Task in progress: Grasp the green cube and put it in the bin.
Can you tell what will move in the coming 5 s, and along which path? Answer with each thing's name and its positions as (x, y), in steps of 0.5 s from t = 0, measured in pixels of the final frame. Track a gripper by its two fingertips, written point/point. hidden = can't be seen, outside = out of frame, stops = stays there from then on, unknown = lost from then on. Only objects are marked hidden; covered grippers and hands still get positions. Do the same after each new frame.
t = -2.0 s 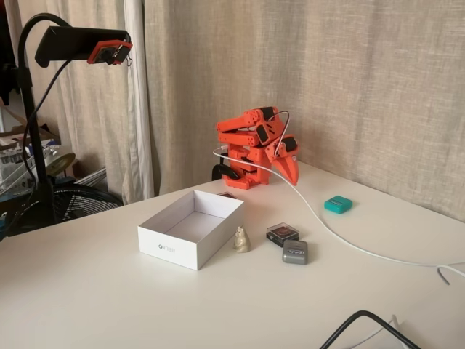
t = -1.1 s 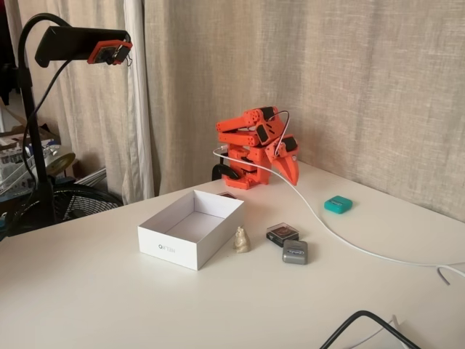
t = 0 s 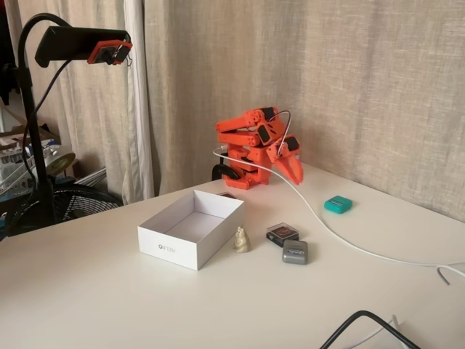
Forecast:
teal green square case: (338, 204) (338, 204) (338, 204) (338, 204) (338, 204) (338, 204) (337, 204) (338, 202) (343, 200) (349, 197) (304, 190)
gripper: (297, 185)/(300, 184) (341, 143)/(360, 122) (357, 143)/(388, 126) (324, 177)/(355, 184) (315, 195)/(344, 204) (318, 202)/(346, 211) (326, 205)/(355, 214) (324, 206)/(342, 212) (327, 207)/(342, 212) (333, 206)/(349, 210) (311, 195)/(323, 197)

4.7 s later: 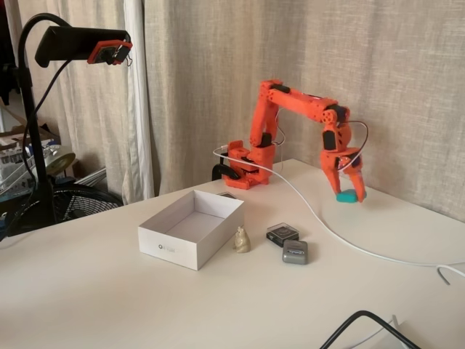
teal green square case: (351, 196) (272, 187) (214, 183) (189, 203) (177, 234) stops
gripper: (342, 200)/(358, 202) (272, 192)/(276, 193) (207, 186)/(198, 187) (192, 191)/(177, 191) (205, 185)/(182, 181) (337, 139)/(369, 104) (319, 154)/(350, 128) (306, 170)/(333, 143) (297, 183)/(320, 171) (298, 183)/(298, 183) (298, 183)/(298, 183)

